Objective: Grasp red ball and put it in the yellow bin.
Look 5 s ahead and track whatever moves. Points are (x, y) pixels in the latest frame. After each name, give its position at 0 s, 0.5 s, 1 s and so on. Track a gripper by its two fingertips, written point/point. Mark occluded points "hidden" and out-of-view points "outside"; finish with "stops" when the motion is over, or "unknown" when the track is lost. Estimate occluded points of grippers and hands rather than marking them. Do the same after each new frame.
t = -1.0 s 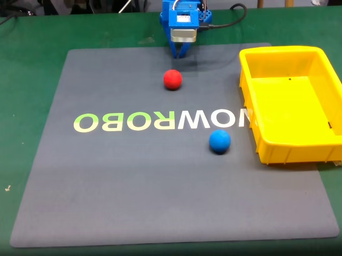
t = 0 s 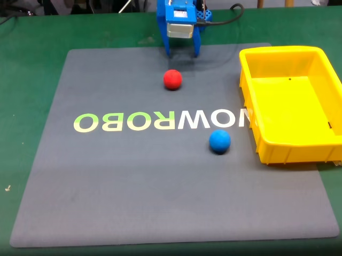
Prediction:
red ball: (173, 79) (173, 79) (173, 79) (173, 79) (171, 80) (168, 72) (204, 50) (268, 34) (288, 37) (294, 68) (306, 86)
blue gripper: (168, 55)/(197, 55) (161, 63)/(191, 64) (156, 72)/(186, 74) (159, 84)/(189, 84) (162, 89)/(186, 89) (160, 82)/(176, 83) (196, 60)/(214, 61) (263, 46)/(281, 43) (284, 49)/(302, 44) (284, 44)/(311, 35) (259, 31)/(291, 22)

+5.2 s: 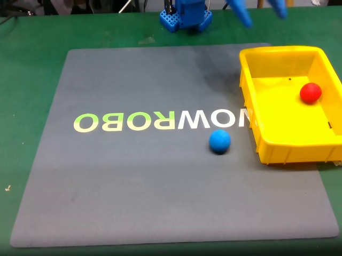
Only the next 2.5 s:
blue gripper: (250, 26)/(283, 17) (203, 46)/(219, 42) (176, 60)/(181, 59) (178, 61)/(183, 60) (179, 59)/(185, 58) (180, 59)/(185, 58)

